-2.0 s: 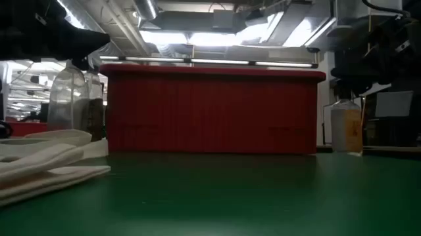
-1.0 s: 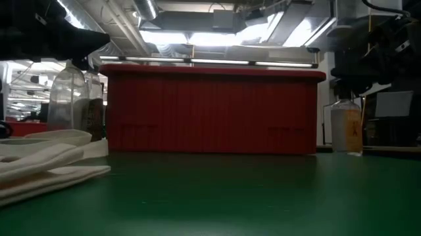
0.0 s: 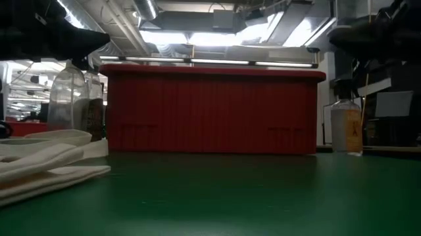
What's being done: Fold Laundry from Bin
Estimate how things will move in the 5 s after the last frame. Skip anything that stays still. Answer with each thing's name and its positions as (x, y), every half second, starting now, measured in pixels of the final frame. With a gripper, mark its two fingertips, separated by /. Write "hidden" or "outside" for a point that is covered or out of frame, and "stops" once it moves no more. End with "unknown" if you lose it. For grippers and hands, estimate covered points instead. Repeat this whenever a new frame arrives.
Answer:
white button-up shirt: hidden hidden hidden hidden hidden hidden hidden (212, 66) (216, 51) (221, 45) (227, 38)
robot's left gripper: (111, 40)/(110, 40) (111, 40)/(110, 40) (111, 40)/(110, 40) (111, 40)/(110, 40) (111, 40)/(110, 40) (111, 40)/(110, 40) (111, 40)/(110, 39) (105, 9)/(104, 9) outside outside outside
robot's right gripper: (334, 32)/(333, 35) outside/(329, 9) (265, 5)/(270, 17) (211, 35)/(220, 39) (184, 51)/(193, 51) (181, 71)/(189, 70) (186, 69)/(186, 69) (201, 13)/(201, 13) outside outside outside

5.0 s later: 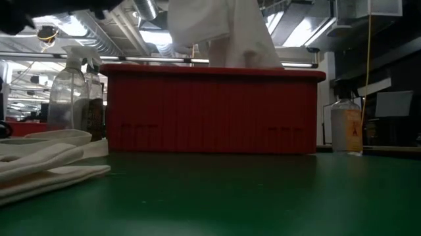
white button-up shirt: (227, 38) (228, 38) (228, 37) (229, 37) (228, 35) (228, 34) (230, 33) (245, 31) (243, 30) (245, 29) (257, 28)
robot's left gripper: outside (171, 4)/(176, 0) (177, 4)/outside outside (178, 7)/(183, 0) (183, 14)/(184, 13) outside outside outside outside outside

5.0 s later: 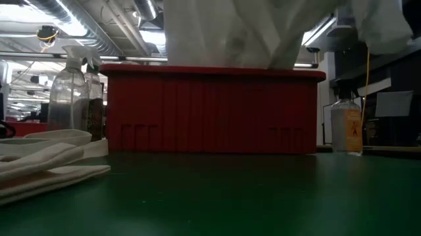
white button-up shirt: (257, 28) (270, 29) (258, 24) (247, 18) (257, 18) (278, 25) (288, 41) (293, 65) (296, 80) (294, 79) (291, 79)

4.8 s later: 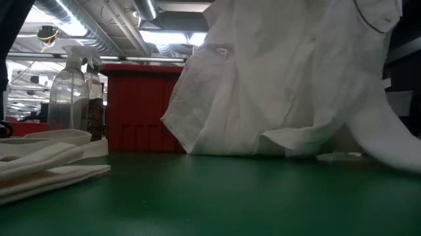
white button-up shirt: (291, 79) (292, 79) (292, 79) (294, 79) (296, 79) (298, 80) (299, 80) (300, 81) (300, 81) (298, 79) (287, 66)
robot's left gripper: outside outside outside (213, 33)/(209, 29) (209, 107)/(203, 111) (209, 131)/(204, 138) (212, 139)/(208, 144) (210, 154)/(207, 160) (208, 160)/(207, 163) (204, 154)/(204, 154) (182, 33)/(182, 33)

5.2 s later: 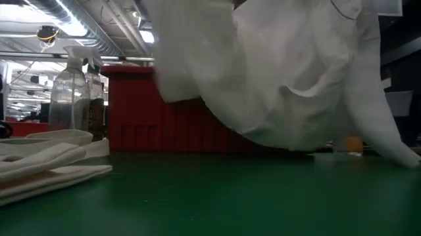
white button-up shirt: (280, 59) (278, 46) (277, 32) (263, 36) (238, 36) (223, 65) (230, 87) (234, 90) (240, 87) (249, 78) (246, 71)
robot's left gripper: outside outside outside outside outside outside (26, 65)/(26, 65) (28, 74)/(28, 74) (87, 26)/(87, 26) outside outside

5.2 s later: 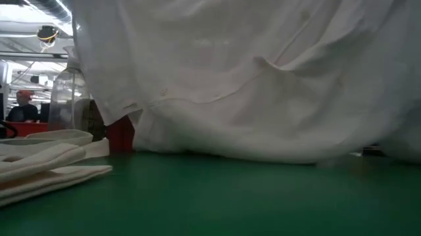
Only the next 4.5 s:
white button-up shirt: (245, 69) (226, 64) (207, 71) (234, 85) (249, 92) (252, 88) (252, 87) (246, 96) (236, 103) (230, 106)
robot's left gripper: outside outside outside outside (105, 31)/(105, 31) (117, 8)/(117, 8) (116, 13)/(116, 13) stops
robot's right gripper: outside outside outside outside outside outside outside outside (286, 32)/(287, 32) (283, 55)/(283, 55)

